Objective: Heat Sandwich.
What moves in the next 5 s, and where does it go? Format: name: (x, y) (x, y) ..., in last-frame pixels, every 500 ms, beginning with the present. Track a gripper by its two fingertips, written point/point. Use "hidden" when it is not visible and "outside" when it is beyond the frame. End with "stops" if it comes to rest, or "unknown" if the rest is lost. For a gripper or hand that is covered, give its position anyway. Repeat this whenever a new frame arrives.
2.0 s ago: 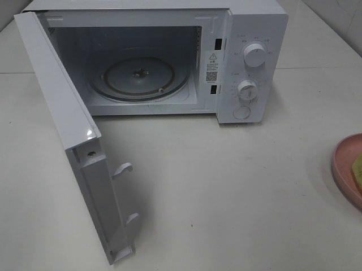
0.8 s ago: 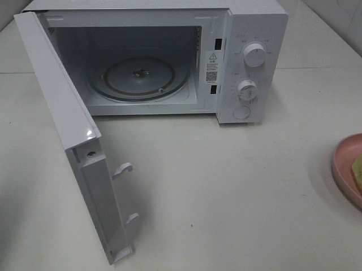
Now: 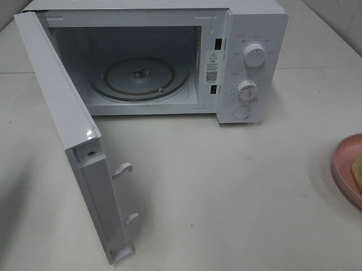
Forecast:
white microwave door: (72, 133) (72, 133) (76, 132) (94, 122) (117, 102) (126, 89) (128, 82) (129, 75) (128, 71) stops
left gripper: outside outside (34, 94)/(36, 103) (66, 96)/(67, 105) (107, 86)/(109, 94) (145, 77)/(147, 84) (159, 64)/(160, 71) (175, 54)/(176, 62) (196, 50)/(198, 58) (207, 50)/(209, 58) (203, 51)/(205, 58)

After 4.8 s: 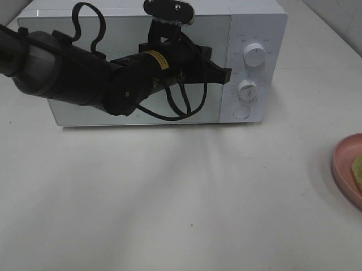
left gripper: (209, 50)/(210, 57) (195, 53)/(197, 60) (179, 73)/(181, 81) (173, 146)/(175, 150) (104, 150)/(107, 155) outside outside outside outside outside outside

